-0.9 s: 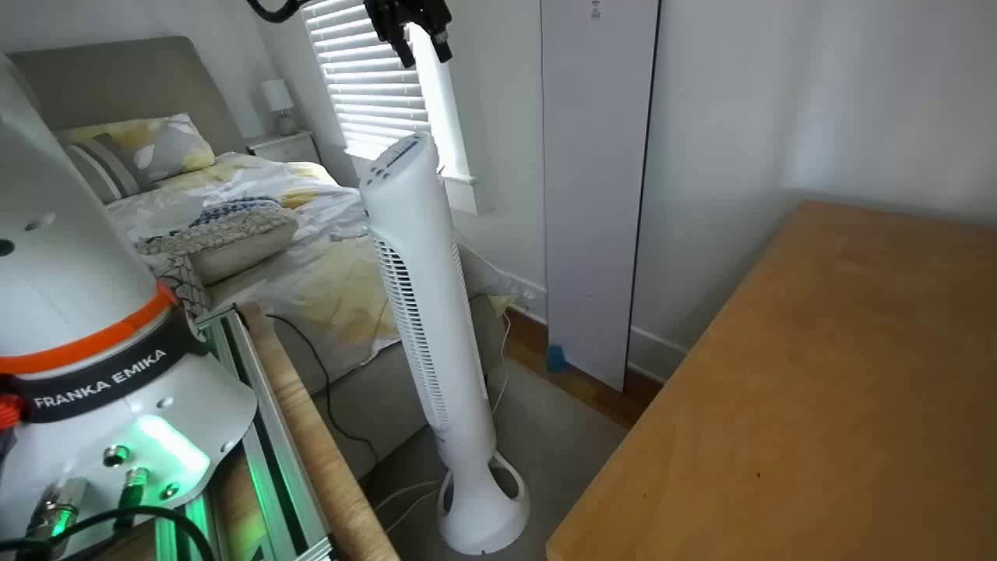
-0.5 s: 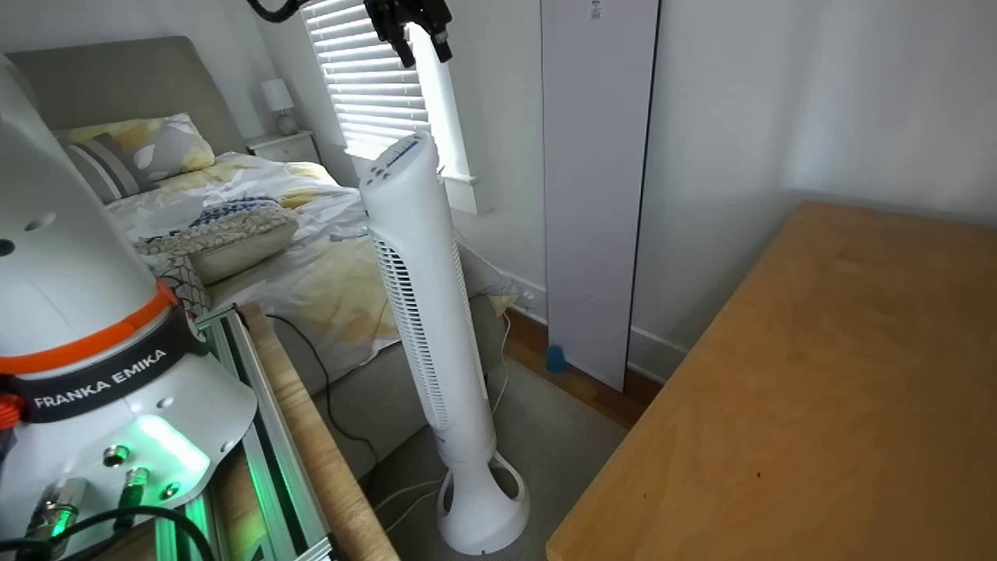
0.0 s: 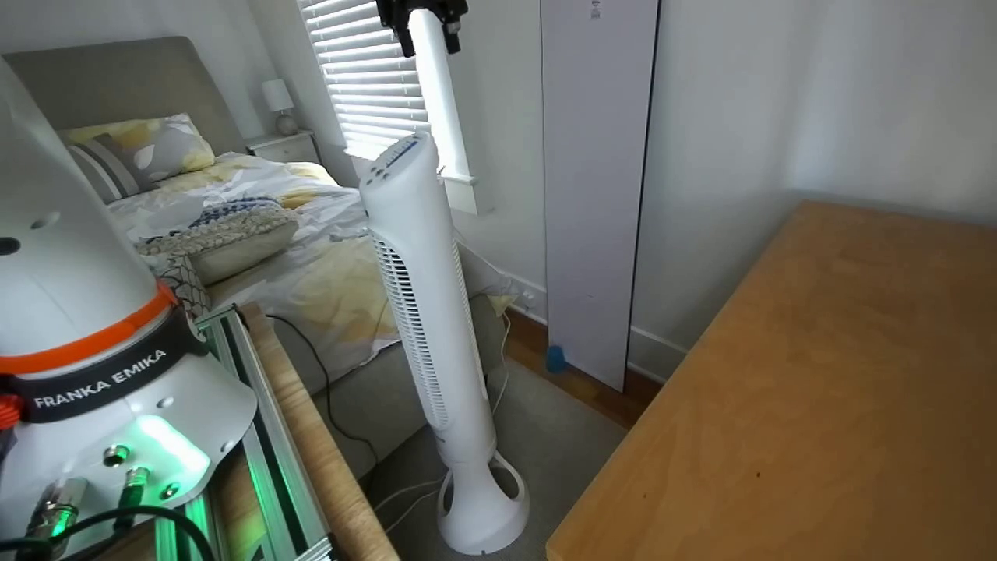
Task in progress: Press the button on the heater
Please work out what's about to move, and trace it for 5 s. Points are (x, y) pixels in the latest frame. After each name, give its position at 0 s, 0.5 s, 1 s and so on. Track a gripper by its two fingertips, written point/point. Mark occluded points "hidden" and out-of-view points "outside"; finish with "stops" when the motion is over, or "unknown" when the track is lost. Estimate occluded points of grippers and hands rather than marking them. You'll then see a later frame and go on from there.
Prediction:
gripper: (455, 53)/(414, 58) (473, 68)/(422, 65) (471, 106)/(418, 94) (471, 106)/(419, 94) (471, 106)/(419, 94) (469, 110)/(417, 97) (462, 128)/(410, 115) (469, 142)/(416, 129) (457, 150)/(405, 133) stops

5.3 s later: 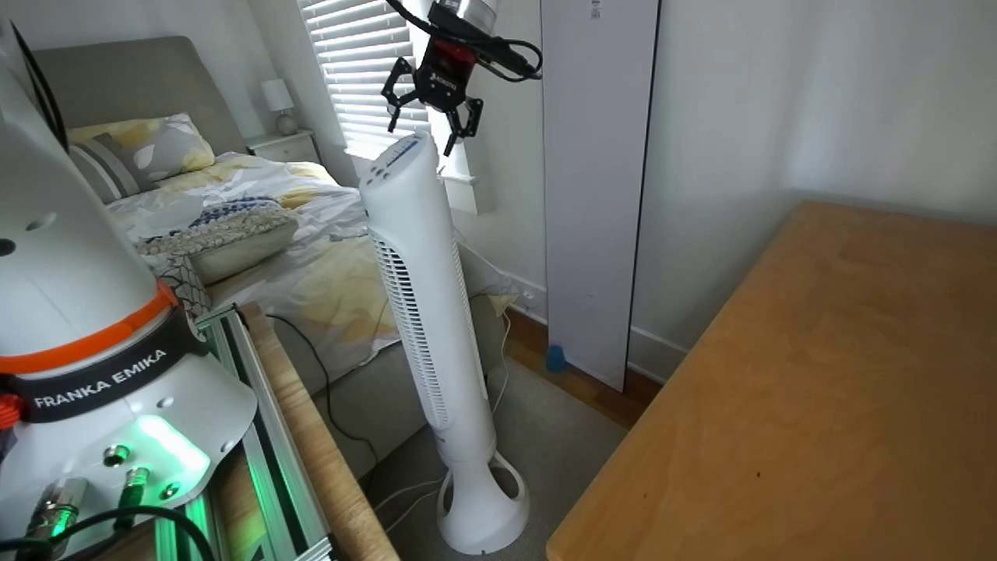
white tower heater: (441, 344) (441, 344) (439, 345) (435, 346) (438, 343) (451, 334) (487, 318) (520, 310) (505, 316) (518, 312) (515, 313)
gripper: (445, 157)/(394, 136) (444, 158)/(394, 136) (432, 169)/(397, 153) (415, 173)/(388, 157) (418, 172)/(391, 157) (428, 164)/(402, 149) (454, 84)/(425, 68) (474, 38)/(445, 20) (491, 54)/(463, 38) (545, 47)/(494, 37) (568, 55)/(515, 59)

